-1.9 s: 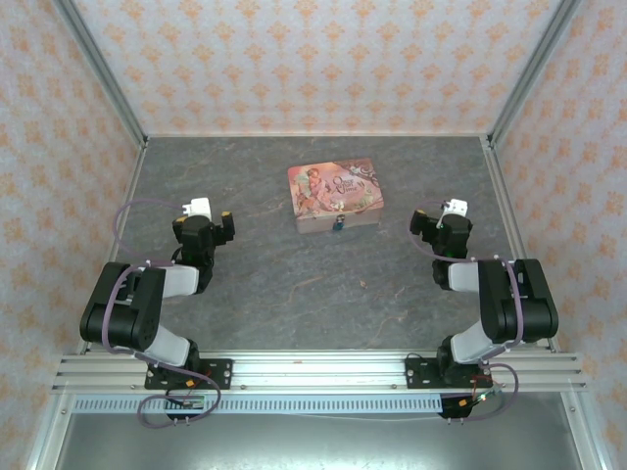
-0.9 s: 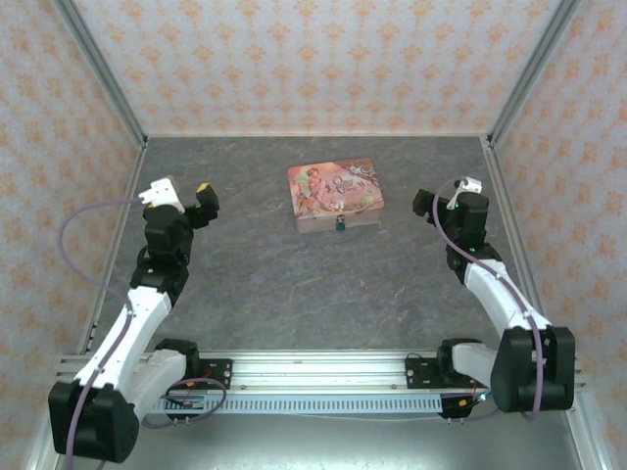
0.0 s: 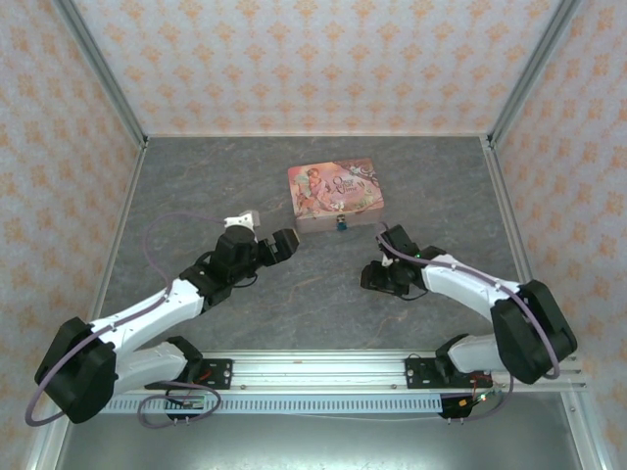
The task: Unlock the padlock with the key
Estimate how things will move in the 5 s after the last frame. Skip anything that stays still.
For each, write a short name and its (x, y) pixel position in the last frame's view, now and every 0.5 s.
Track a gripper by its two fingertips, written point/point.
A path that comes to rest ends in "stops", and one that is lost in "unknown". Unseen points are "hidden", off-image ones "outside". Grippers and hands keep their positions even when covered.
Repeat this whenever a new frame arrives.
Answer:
robot's left gripper: (267, 245)/(294, 235) (266, 240)/(294, 230) (264, 239)/(292, 230) (261, 241)/(290, 231) (262, 239)/(289, 227) (294, 216)/(310, 203) (330, 215)/(341, 205) (339, 216)/(346, 208) (340, 209)/(341, 209) stops
robot's right gripper: (366, 283)/(380, 286) (364, 284)/(374, 287) (361, 282)/(369, 284) (363, 283)/(365, 283) (357, 271)/(357, 272) (352, 225)/(352, 225) (351, 217)/(351, 217) (349, 218)/(349, 218) (348, 219)/(348, 219) (358, 214)/(363, 217) (344, 221)/(347, 222)

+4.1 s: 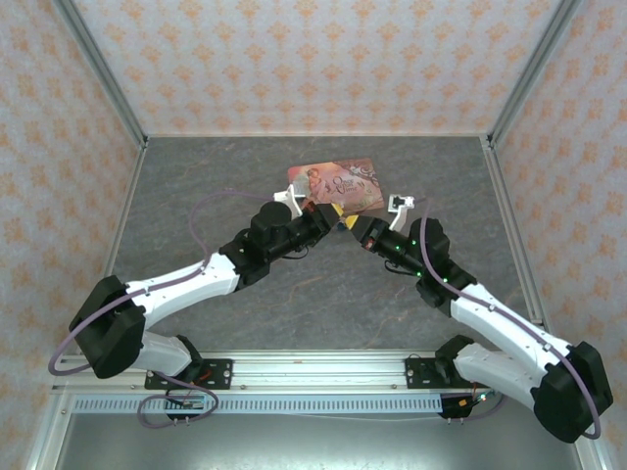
pink illustrated box: (336, 195) (336, 195) (336, 195) (336, 195) (336, 195) (336, 195) (336, 195) (336, 195) (333, 207) (331, 220) (333, 223)
small blue padlock: (341, 225) hidden hidden hidden (339, 225) (340, 225) (340, 224) (340, 224) (331, 237) (320, 251) (316, 251)
small metal key: (343, 218) hidden hidden hidden (342, 222) (366, 228) hidden hidden hidden hidden hidden
robot's left gripper: (340, 209)/(340, 209) (335, 203)/(335, 203) (339, 206)/(339, 206) (339, 206)/(339, 206) (327, 205)/(339, 206) (283, 203)/(313, 196) (349, 187)/(377, 186) (373, 192)/(399, 193) (362, 212)/(387, 214) (358, 233)/(383, 235) (334, 219)/(360, 222)
robot's right gripper: (349, 219)/(349, 219) (352, 219)/(358, 222) (340, 223)/(342, 223) (338, 221)/(339, 221) (340, 225)/(340, 225) (376, 233)/(376, 233) (412, 239)/(412, 239) (418, 245)/(419, 245) (418, 246)/(418, 246) (405, 247)/(405, 247) (381, 247)/(381, 247)

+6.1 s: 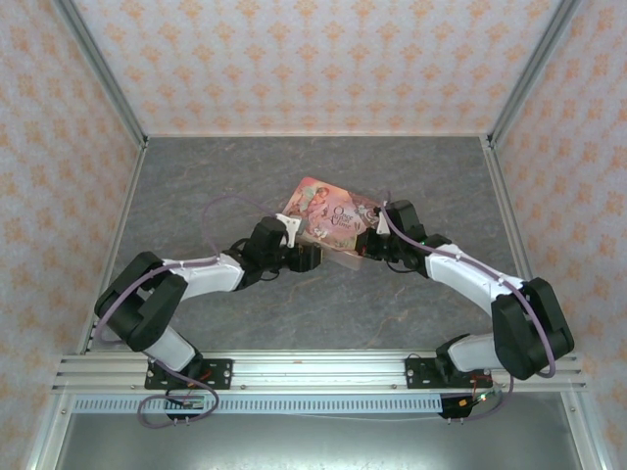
robot's left gripper: (306, 250)/(321, 254) (306, 251)/(320, 255) (316, 253)/(330, 257) (320, 251)/(328, 253) (318, 252)/(325, 253) (318, 252)/(328, 253) (318, 244)/(330, 245) (317, 246)/(330, 247) (318, 246)/(330, 247) (323, 246)/(333, 248) (323, 246)/(331, 246)

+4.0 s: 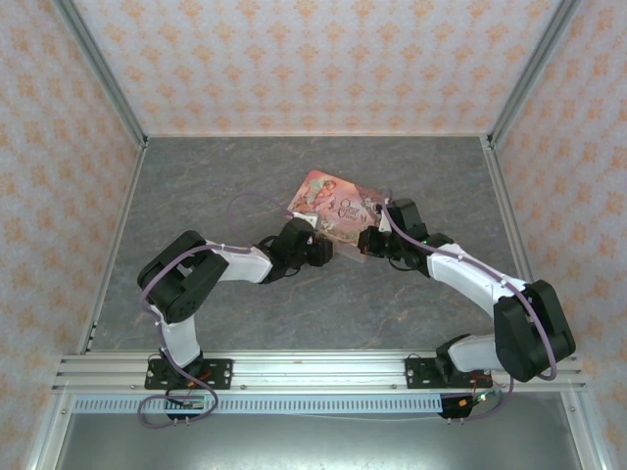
small metal key: hidden hidden hidden (366, 251) (357, 257) (350, 255) (343, 252) (340, 250) (338, 249) stops
robot's left gripper: (318, 246)/(330, 247) (323, 246)/(333, 248) (324, 246)/(331, 246) (328, 245)/(333, 243) stops
robot's right gripper: (360, 241)/(360, 241) (359, 240)/(359, 240) (362, 239)/(362, 239) (373, 255)/(374, 255) (362, 261)/(362, 261) (354, 262)/(354, 262) (349, 255)/(349, 255) (346, 252)/(346, 252) (345, 251)/(345, 251) stops

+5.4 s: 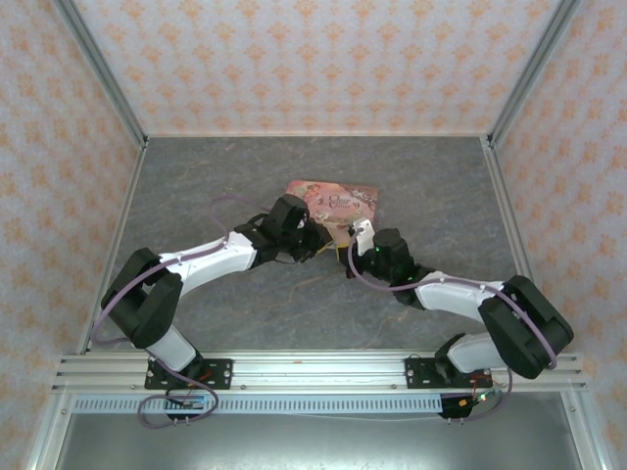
robot's left gripper: (328, 244)/(331, 241) (329, 240)/(332, 238) (331, 250)/(334, 247) (322, 253)/(334, 241) (312, 255)/(321, 244) (318, 253)/(325, 243) (325, 249)/(328, 245) stops
robot's right gripper: (338, 247)/(338, 247) (335, 242)/(335, 242) (339, 253)/(339, 253) (337, 258)/(337, 258) (334, 259)/(334, 259) (331, 257)/(331, 257) (331, 256)/(331, 256) (335, 250)/(344, 254) (354, 244)/(365, 239) (342, 269)/(350, 256) (335, 267)/(342, 254)

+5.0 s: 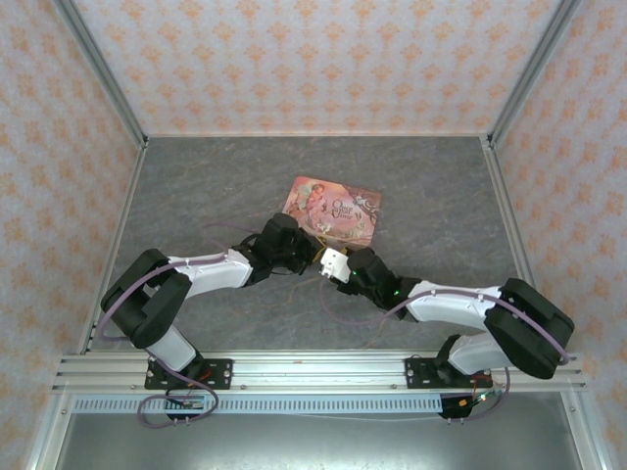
pink illustrated box: (329, 216) (329, 216) (329, 215) (329, 215) (328, 215) (329, 215) (330, 213) (331, 212) (332, 212) (322, 212) (315, 213)
robot's left gripper: (322, 249)/(323, 248) (323, 248)/(323, 247) (323, 248)/(323, 247) (322, 248)/(322, 247) (320, 251)/(324, 244) (307, 248)/(315, 236) (276, 244)/(289, 227) (266, 223)/(284, 205) (274, 222)/(294, 207) (270, 237)/(290, 222) (264, 249)/(284, 233)
robot's right gripper: (335, 266)/(342, 254) (330, 257)/(334, 250) (329, 255)/(331, 252) (329, 253)/(329, 253) (328, 253)/(328, 253) (328, 256)/(328, 256) (327, 261)/(327, 261) (333, 259)/(340, 261) (331, 250)/(348, 254) (337, 232)/(355, 236) (338, 244)/(354, 244)

